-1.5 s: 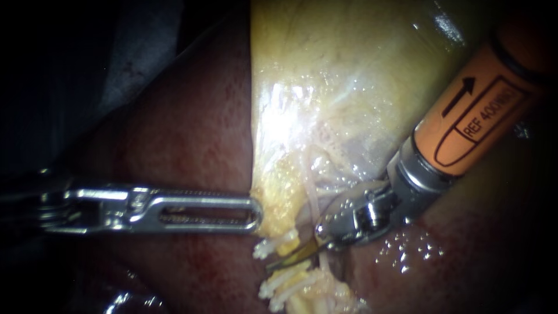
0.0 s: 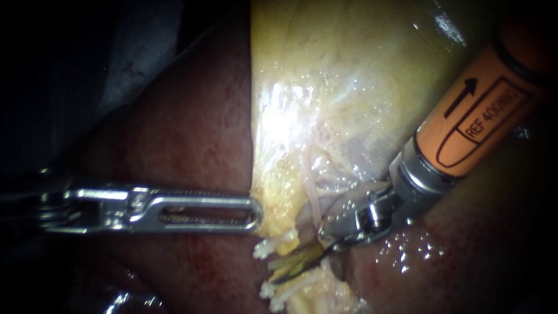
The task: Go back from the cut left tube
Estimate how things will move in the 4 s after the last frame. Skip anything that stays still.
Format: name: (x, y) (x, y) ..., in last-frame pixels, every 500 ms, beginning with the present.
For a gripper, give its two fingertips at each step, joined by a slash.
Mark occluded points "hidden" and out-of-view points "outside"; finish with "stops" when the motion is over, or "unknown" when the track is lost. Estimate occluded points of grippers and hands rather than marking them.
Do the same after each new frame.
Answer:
yellow duct with white clips: (280, 227) (280, 227) (278, 225) (278, 225) (278, 225) (278, 225) (282, 222) (297, 221) (304, 219)
left gripper: (260, 210)/(262, 215) (260, 210)/(262, 215) (259, 210)/(261, 215) (259, 210)/(260, 215) (258, 209)/(260, 215) (258, 209)/(260, 215) (263, 203)/(265, 208) (285, 199)/(287, 205) (294, 194)/(296, 201)
right gripper: (268, 265)/(269, 281) (272, 264)/(274, 284) (293, 250)/(303, 279) (339, 214)/(354, 250) (391, 173)/(409, 215) (412, 140)/(435, 195) stops

